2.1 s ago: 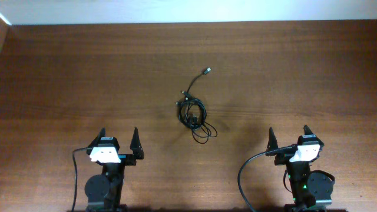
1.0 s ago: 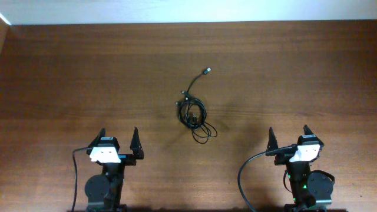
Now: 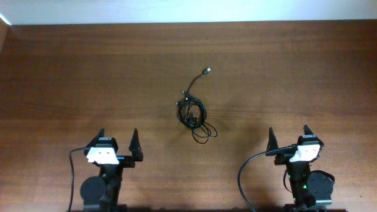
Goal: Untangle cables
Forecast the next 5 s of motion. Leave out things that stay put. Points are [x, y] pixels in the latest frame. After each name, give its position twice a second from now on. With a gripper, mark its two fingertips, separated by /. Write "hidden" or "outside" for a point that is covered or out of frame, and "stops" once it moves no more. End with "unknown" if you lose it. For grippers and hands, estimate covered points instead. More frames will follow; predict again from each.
tangled black cables: [194, 114] [194, 114] [194, 114] [194, 114] [194, 114] [194, 114] [194, 114] [193, 114] [191, 113] [187, 112] [187, 106]
robot's left gripper: [104, 129]/[135, 129] [102, 120]/[136, 122] [112, 104]/[143, 111] [137, 96]/[162, 111] [162, 86]/[182, 104] [168, 84]/[187, 104] [171, 89]/[188, 107] [173, 96]/[190, 112] [177, 102]/[185, 110] [181, 106]/[181, 106] [182, 99]/[182, 99]

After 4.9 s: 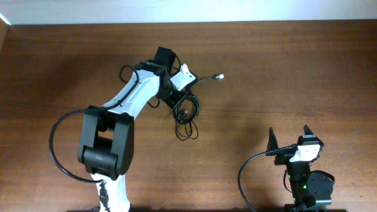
tangled black cables: [187, 109] [188, 93] [190, 93] [193, 93] [195, 90] [193, 77] [192, 75] [197, 78] [198, 84] [194, 90] [195, 99]
robot's left gripper: [182, 102]/[182, 102] [181, 84]/[181, 84] [177, 77]/[177, 77] [183, 82]/[183, 82] [186, 82]/[186, 82] [184, 66]/[184, 66] [180, 67]/[180, 67] [185, 70]/[185, 70] [188, 73]/[188, 73] [162, 73]/[162, 73] [140, 69]/[172, 75]
robot's right gripper: [271, 128]/[303, 126] [271, 128]/[303, 126] [271, 128]/[303, 126] [266, 129]/[296, 124] [262, 113]/[291, 110] [230, 102]/[239, 109] [208, 104]/[218, 100] [213, 99]/[228, 99] [222, 98]/[222, 98] [218, 101]/[218, 101] [218, 102]/[218, 102]

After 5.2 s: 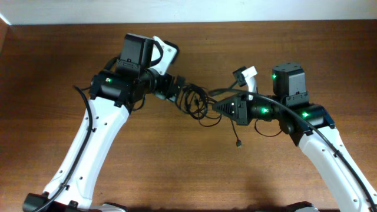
tangled black cables: [197, 103] [191, 111] [191, 118] [191, 121] [192, 110] [192, 101] [194, 105] [195, 109] [195, 112] [192, 116] [190, 119]
robot's left gripper: [154, 70]/[182, 83] [180, 94]/[189, 106] [181, 94]/[189, 109] [184, 99]/[186, 105] [188, 96]/[188, 96] [179, 80]/[179, 80] [199, 85]/[200, 88] [177, 76]/[198, 95] [185, 98]/[196, 123] [182, 93]/[190, 122] [187, 108]/[187, 108]
robot's right gripper: [214, 106]/[214, 106] [210, 112]/[210, 112] [210, 117]/[210, 117] [210, 118]/[210, 118] [210, 114]/[210, 114] [222, 108]/[222, 108] [222, 106]/[222, 106] [215, 108]/[215, 108] [215, 108]/[215, 108] [212, 113]/[212, 113] [211, 115]/[211, 115]

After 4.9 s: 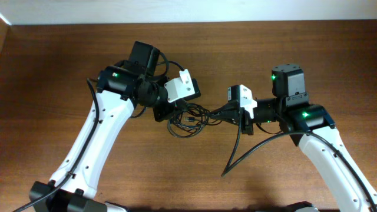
tangled black cables: [190, 119] [191, 120] [190, 119] [191, 111] [197, 101] [203, 91] [206, 83] [201, 87] [200, 85] [198, 86] [201, 91]
robot's left gripper: [186, 107]/[186, 107] [190, 108]/[190, 108] [191, 108]/[191, 108] [194, 96]/[194, 96] [191, 73]/[191, 73] [206, 74]/[206, 74] [200, 64]/[200, 64] [192, 76]/[192, 76] [198, 68]/[198, 68] [177, 75]/[177, 75] [196, 83]/[196, 83]
robot's right gripper: [211, 115]/[211, 115] [211, 118]/[211, 113] [212, 117]/[219, 101] [216, 106]/[232, 98] [212, 106]/[228, 102] [213, 101]/[230, 98] [200, 113]/[217, 108] [209, 94]/[232, 90] [193, 110]/[213, 104] [185, 105]/[204, 94] [196, 96]/[212, 86]

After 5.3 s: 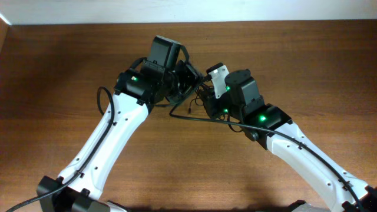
tangled black cables: [203, 95] [202, 88] [202, 87] [201, 85] [195, 82] [192, 80] [200, 83] [207, 86] [211, 87] [211, 86] [210, 83]
robot's left gripper: [190, 90]/[202, 76] [144, 102]/[164, 79] [145, 87]/[174, 83] [171, 80]/[189, 83] [174, 80]/[191, 83] [159, 78]/[174, 74] [149, 80]/[175, 70] [171, 69]/[188, 85] [175, 68]/[189, 85] [177, 70]/[190, 87] [184, 74]/[196, 90]
robot's right gripper: [204, 92]/[204, 92] [203, 81]/[203, 80] [190, 84]/[190, 84] [200, 71]/[200, 71] [196, 71]/[196, 71] [193, 74]/[194, 74] [194, 75]/[194, 75] [204, 74]/[204, 74] [213, 77]/[213, 77] [214, 72]/[214, 72] [214, 70]/[214, 70]

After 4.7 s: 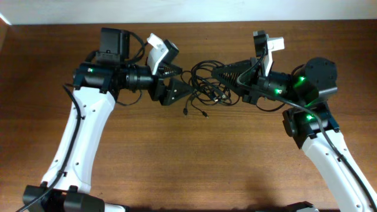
tangled black cables: [211, 85] [210, 82] [209, 79] [207, 77] [204, 80] [200, 82] [199, 86] [199, 90] [198, 93] [199, 94] [201, 95]
robot's left gripper: [182, 72]/[194, 89] [183, 68]/[196, 85] [195, 72]/[207, 87] [174, 61]/[191, 64] [160, 69]/[171, 65] [142, 75]/[171, 66] [141, 67]/[174, 68] [162, 68]/[190, 85] [171, 70]/[189, 82] [185, 73]/[193, 79] [188, 75]/[188, 75]
robot's right gripper: [214, 71]/[214, 71] [214, 70]/[214, 70] [213, 71]/[213, 71] [208, 73]/[208, 72] [207, 70]/[207, 70] [205, 71]/[205, 71] [202, 70]/[202, 70] [202, 75]/[202, 75] [202, 79]/[202, 78] [202, 83]/[202, 83] [202, 85]/[201, 81]

